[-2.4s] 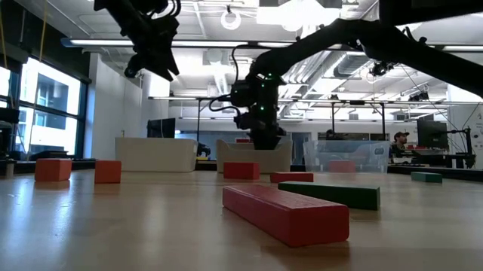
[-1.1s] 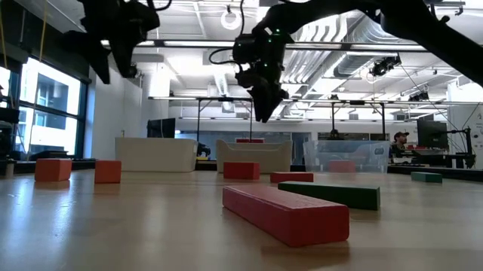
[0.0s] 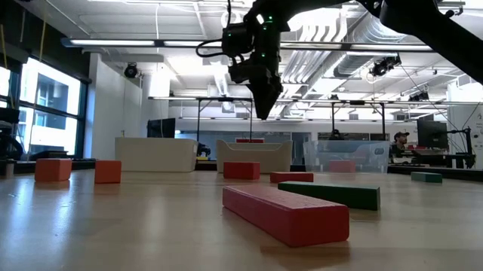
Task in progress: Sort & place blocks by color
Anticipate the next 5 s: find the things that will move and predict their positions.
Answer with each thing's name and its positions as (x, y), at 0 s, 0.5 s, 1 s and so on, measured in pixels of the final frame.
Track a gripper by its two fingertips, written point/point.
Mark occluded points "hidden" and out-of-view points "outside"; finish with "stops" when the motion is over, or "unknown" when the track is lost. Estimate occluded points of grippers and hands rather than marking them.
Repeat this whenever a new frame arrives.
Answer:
orange block: hidden hidden hidden hidden hidden hidden hidden hidden (17, 58) (48, 26) (85, 6)
robot's left gripper: outside outside outside outside outside outside outside outside outside (43, 33)/(48, 19) (82, 14)/(83, 0)
robot's right gripper: (260, 119)/(263, 120) (259, 119)/(263, 120) (259, 119)/(262, 120) (259, 119)/(262, 120) (259, 119)/(262, 120) (259, 119)/(263, 120) (259, 119)/(263, 120) (259, 118)/(262, 119) (247, 102)/(250, 110) (232, 81)/(232, 93) (213, 64)/(210, 79)

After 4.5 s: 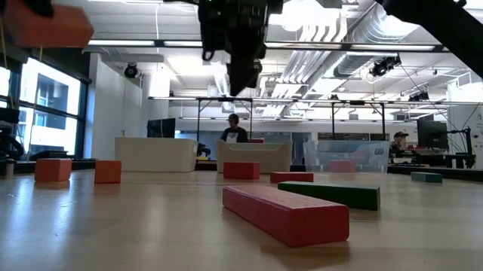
orange block: (48, 26) (85, 6) (112, 12) (134, 24) (153, 35) (162, 35) (163, 35) (168, 31) (172, 28) (174, 28) (187, 44)
robot's left gripper: (43, 33)/(48, 19) (82, 14)/(83, 0) (110, 23)/(111, 12) (128, 37)/(130, 29) (150, 42)/(151, 37) (159, 41)/(159, 37) (159, 41)/(160, 37) (160, 42)/(160, 38) (170, 33)/(171, 29) (171, 35)/(173, 31) (172, 39)/(175, 34)
robot's right gripper: (232, 81)/(232, 93) (213, 64)/(210, 79) (200, 72)/(196, 84) (195, 36)/(188, 46) (191, 30)/(184, 40) (180, 24)/(175, 32) (179, 26)/(176, 33) (181, 23)/(178, 32) (178, 20)/(176, 30) (177, 21)/(176, 27) (185, 36)/(184, 40)

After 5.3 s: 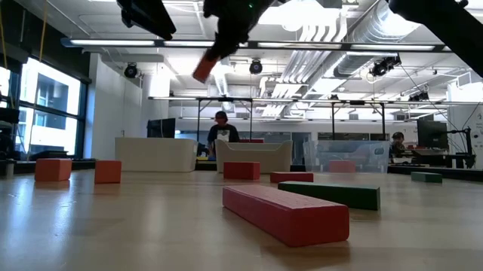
orange block: (206, 66) (244, 89) (276, 101) (298, 107) (317, 117) (330, 134) (331, 151) (330, 158) stops
robot's left gripper: (172, 40)/(175, 34) (171, 40)/(175, 36) (166, 42)/(172, 43) (162, 50)/(169, 51) stops
robot's right gripper: (209, 61)/(208, 64) (248, 88)/(247, 90) (280, 101)/(282, 102) (295, 105)/(299, 104) (320, 117)/(324, 116) (326, 134)/(330, 133) (324, 150)/(329, 150) (324, 155)/(331, 155) (318, 146)/(329, 147) (315, 125)/(326, 126) (329, 118)/(338, 115)

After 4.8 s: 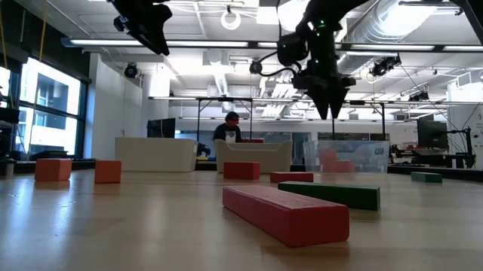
green block: (426, 177) (426, 177) (426, 177) (426, 177) (426, 177) (426, 177) (424, 175) (422, 173) (411, 165) (357, 122) (320, 81)
robot's left gripper: (161, 54)/(168, 55) (163, 54)/(169, 55) (164, 54)/(169, 55) (164, 54)/(169, 55) (164, 54)/(169, 55) (164, 54)/(169, 55) (164, 54)/(169, 55) (164, 54)/(169, 55) (168, 52)/(175, 51) (174, 52)/(183, 46) (197, 60)/(208, 48)
robot's right gripper: (325, 121)/(335, 119) (340, 113)/(349, 108) (373, 117)/(379, 109) (395, 113)/(413, 109) (408, 132)/(432, 129) (412, 160)/(438, 159) (414, 175)/(441, 176) (421, 184)/(442, 185) (406, 170)/(415, 170) (349, 125)/(355, 126) (315, 82)/(319, 83)

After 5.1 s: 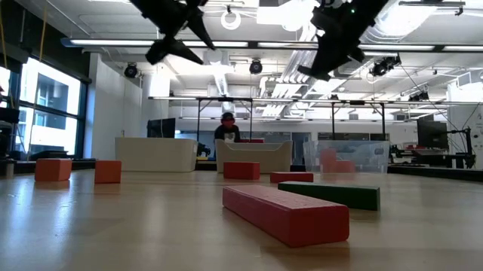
green block: (314, 73) (299, 60) (294, 50) (287, 59) (279, 61) (267, 59) (262, 59) (262, 62) (259, 66) (247, 80) (236, 95)
robot's left gripper: (204, 63)/(215, 51) (228, 78)/(239, 64) (240, 74)/(251, 59) (256, 49)/(265, 30) (249, 61)/(259, 43) (248, 64)/(258, 48) (252, 72)/(262, 56) (258, 64)/(260, 61) (258, 65)/(260, 62) (247, 77)/(249, 75) (231, 92)/(233, 91)
robot's right gripper: (310, 76)/(313, 78) (295, 62)/(296, 63) (291, 53)/(291, 54) (289, 61)/(288, 62) (279, 67)/(279, 68) (265, 62)/(266, 63) (261, 61)/(261, 62) (260, 67)/(261, 67) (263, 71)/(265, 71) (270, 77)/(275, 75) (270, 79)/(279, 81)

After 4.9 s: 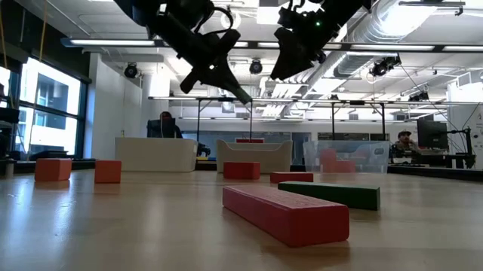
green block: (238, 91) (231, 110) (233, 135) (230, 141) hidden hidden hidden hidden hidden hidden hidden
robot's left gripper: (234, 89)/(235, 88) (230, 108)/(232, 107) (231, 131)/(233, 131) (230, 141)/(231, 141) (228, 141)/(232, 141) (228, 122)/(233, 121) (236, 70)/(239, 66) (238, 49)/(236, 42) (240, 21)/(231, 12) outside (276, 18)/(255, 7)
robot's right gripper: (271, 79)/(278, 80) (268, 76)/(278, 79) (269, 76)/(279, 79) (269, 76)/(279, 80) (269, 76)/(279, 80) (271, 78)/(281, 82) (275, 82)/(287, 85) (286, 91)/(298, 94) (285, 94)/(297, 97) (288, 96)/(299, 100) (290, 98)/(301, 102)

